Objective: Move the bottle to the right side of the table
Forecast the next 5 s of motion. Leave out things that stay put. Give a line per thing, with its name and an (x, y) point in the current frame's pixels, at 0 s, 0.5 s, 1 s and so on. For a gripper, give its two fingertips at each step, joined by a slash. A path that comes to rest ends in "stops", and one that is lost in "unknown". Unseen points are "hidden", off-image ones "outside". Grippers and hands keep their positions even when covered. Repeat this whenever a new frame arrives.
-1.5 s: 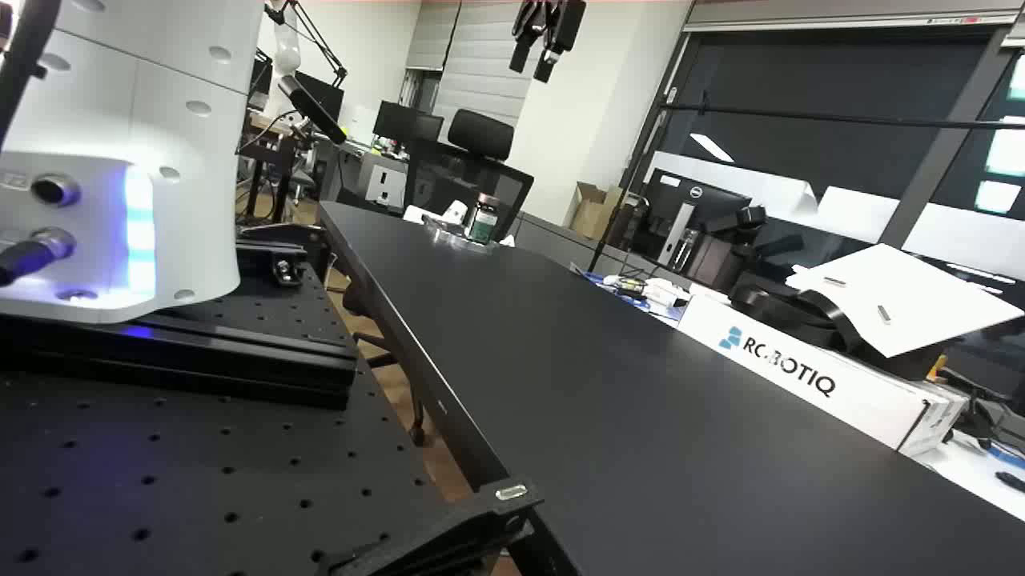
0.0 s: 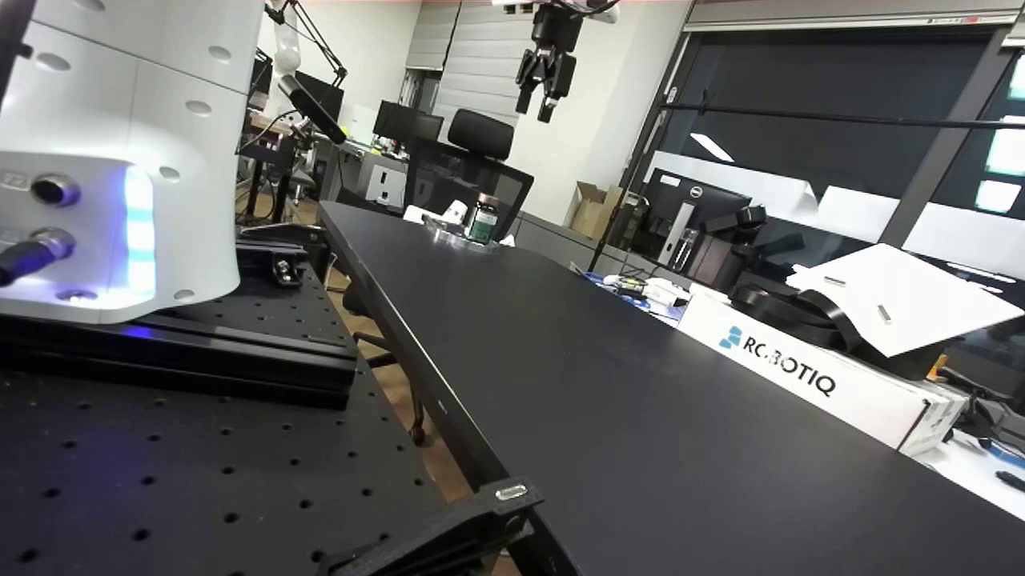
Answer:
bottle with green label: (482, 219) (482, 219) (482, 219) (482, 219) (482, 219) (482, 219) (484, 219) (512, 205) (564, 189) (615, 215) (620, 269)
black two-finger gripper: (520, 112)/(543, 122) (513, 129)/(533, 137) (505, 146)/(523, 153) (494, 162)/(511, 169) (485, 181)/(501, 187) (482, 195)/(496, 200) (484, 198)/(497, 203) (512, 183)/(525, 187) (564, 165)/(579, 170) (614, 187)/(632, 194) (617, 240)/(636, 247)

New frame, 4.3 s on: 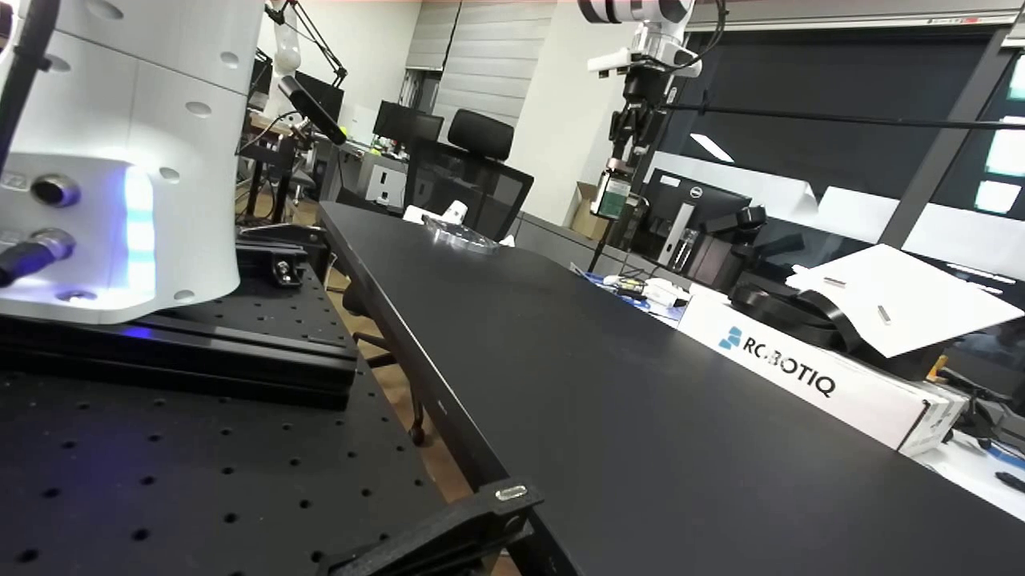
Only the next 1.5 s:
bottle with green label: (612, 195) (621, 254) (602, 288) (596, 290)
black two-finger gripper: (612, 168)/(629, 174) (618, 225)/(637, 232) (602, 256)/(624, 264) (608, 215)/(637, 227)

